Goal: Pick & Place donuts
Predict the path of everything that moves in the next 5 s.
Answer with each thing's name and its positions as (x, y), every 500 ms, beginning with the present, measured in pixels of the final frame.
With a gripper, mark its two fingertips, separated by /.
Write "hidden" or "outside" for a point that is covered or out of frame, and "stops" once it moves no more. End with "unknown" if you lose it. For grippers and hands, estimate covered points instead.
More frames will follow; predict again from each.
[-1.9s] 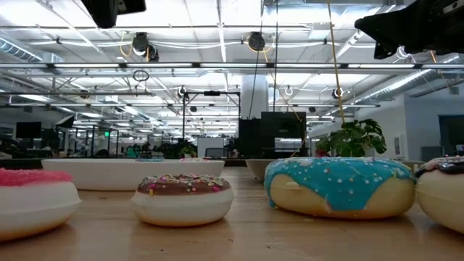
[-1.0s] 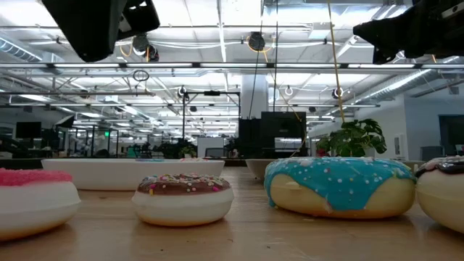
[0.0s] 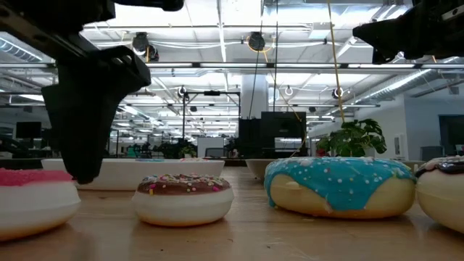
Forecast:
small donut with red-pink icing: (20, 204) (41, 198) (58, 141) (76, 84) (94, 27) (89, 41) (118, 30) (120, 47) (114, 71) (108, 96) (107, 99)
robot's left gripper: (84, 186)/outside (73, 217)/outside (81, 184)/(31, 184) (93, 119)/(55, 109) (102, 49)/(75, 32) (90, 55)/(66, 47) (131, 43)/(119, 36) (120, 50)/(114, 42) (116, 86)/(110, 81) (121, 105)/(115, 100) (122, 105)/(116, 97)

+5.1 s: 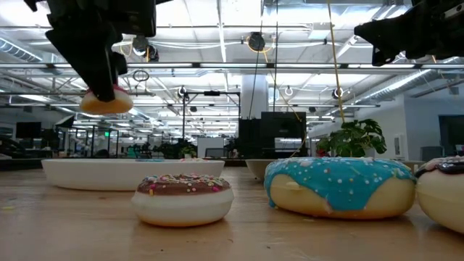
small donut with red-pink icing: (107, 100) (96, 147) (103, 159) (94, 164) (87, 168) stops
robot's left gripper: (119, 109)/(113, 101) (110, 155)/(102, 154) (115, 167)/(107, 168) (111, 168)/(101, 170) (111, 169)/(93, 171) (180, 95)/(175, 63) outside outside outside (227, 90)/(179, 70) (239, 133)/(182, 129)

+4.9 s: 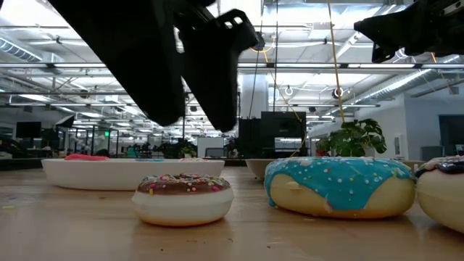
small chocolate donut with sprinkles: (183, 200) (183, 200) (186, 199) (196, 196) (216, 188) (195, 90) (163, 34) (150, 88) (150, 124) (151, 160) (142, 170)
robot's left gripper: (230, 128)/(171, 122) (219, 174)/(153, 187) (226, 192)/(159, 212) (236, 190)/(183, 206) (224, 221)/(186, 239) (210, 114)/(198, 108) (172, 60)/(163, 54) (158, 118)/(149, 117) (148, 175)/(141, 177) (158, 173)/(152, 176) (155, 173)/(138, 179)

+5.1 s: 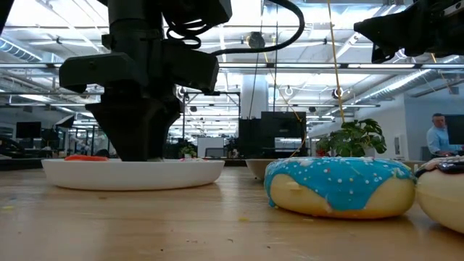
robot's left gripper: (156, 173)/(138, 179) (167, 103)/(150, 96) (126, 26)/(125, 25) (128, 65)/(128, 65) (109, 60)/(109, 60) (119, 67)/(118, 67) (124, 84)/(124, 84) (125, 79)/(125, 78) stops
robot's right gripper: (359, 23)/(359, 23) (359, 23)/(359, 23) (365, 18)/(365, 18) (364, 18)/(364, 18) (364, 20)/(364, 20) (356, 20)/(356, 20) outside (439, 11)/(439, 11) outside outside outside

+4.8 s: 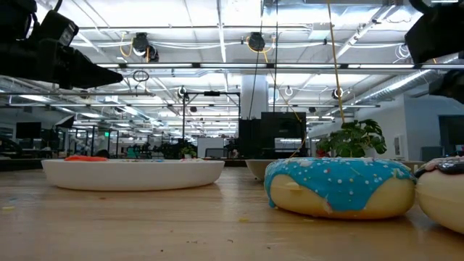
large donut with light pink icing: hidden hidden hidden hidden hidden (363, 23) (319, 108) (306, 148) (309, 158) (315, 158) (312, 165)
robot's left gripper: (126, 77)/(125, 76) (126, 78)/(125, 77) (124, 84)/(124, 84) stops
robot's right gripper: outside outside outside outside outside (366, 44)/(365, 44) (313, 119)/(313, 119) (309, 167)/(309, 167) (319, 182)/(319, 182) (317, 165)/(316, 164) (321, 154)/(320, 154)

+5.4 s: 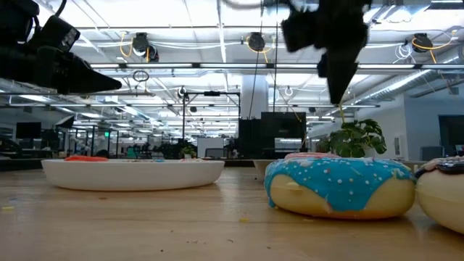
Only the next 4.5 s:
large donut with dark chocolate and pink icing: (463, 196) (463, 196) (463, 196) (463, 196) (463, 196) (463, 196) (463, 196) (463, 192) (463, 189) (463, 186)
robot's left gripper: (124, 84)/(124, 84) (124, 85)/(124, 84) (123, 93)/(122, 93) (123, 93)/(122, 93) (122, 96)/(121, 96) stops
robot's right gripper: (338, 97)/(338, 108) (383, 82)/(383, 83) (332, 63)/(332, 63) (392, 20)/(392, 20) outside outside outside outside outside outside

